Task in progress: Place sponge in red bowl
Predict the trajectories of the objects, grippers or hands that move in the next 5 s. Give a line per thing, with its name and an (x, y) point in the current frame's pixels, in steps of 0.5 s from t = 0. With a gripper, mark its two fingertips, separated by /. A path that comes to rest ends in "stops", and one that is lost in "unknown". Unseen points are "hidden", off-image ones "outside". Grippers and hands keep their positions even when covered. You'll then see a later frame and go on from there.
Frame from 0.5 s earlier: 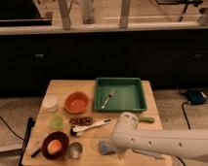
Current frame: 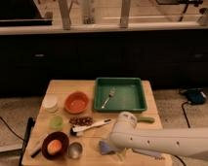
blue sponge: (108, 147) (107, 145) (107, 143) (106, 142) (106, 140) (106, 138) (105, 137) (105, 135) (104, 133) (104, 131) (102, 129)
robot's right gripper: (121, 159)/(103, 140) (119, 157)/(103, 139) (114, 151)/(108, 145) (112, 149)/(111, 147) (113, 147)/(112, 146) (113, 144)/(112, 142) (112, 140)/(110, 138) (111, 137)/(109, 135) (110, 134)/(109, 133) (109, 131)/(108, 130) (107, 129)/(106, 127)

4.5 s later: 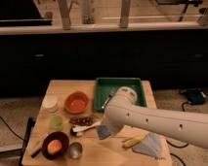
blue sponge: (104, 131) (102, 129) (100, 127) (98, 124) (96, 122) (94, 120) (92, 117) (90, 115) (88, 113) (86, 110) (84, 108)
robot's right gripper: (109, 131)/(108, 130) (107, 129)/(106, 127) (105, 126)/(104, 125) (104, 123)/(102, 122) (102, 121)/(100, 120) (99, 118)/(98, 117) (97, 116)/(96, 115) (95, 114)/(94, 113) (93, 112)/(92, 111) (90, 109)/(89, 108) (88, 106)/(87, 105)

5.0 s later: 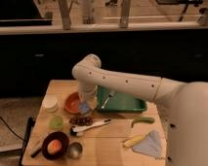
blue sponge: (84, 108) (83, 107) (82, 106) (81, 105) (80, 104) (79, 103) (78, 102) (77, 101) (76, 100) (75, 99) (74, 98)
robot's right gripper: (88, 106)/(87, 105) (85, 103)/(84, 103) (82, 102)/(81, 101) (79, 101)/(78, 100) (78, 99)/(77, 98) (78, 97)/(77, 97) stops

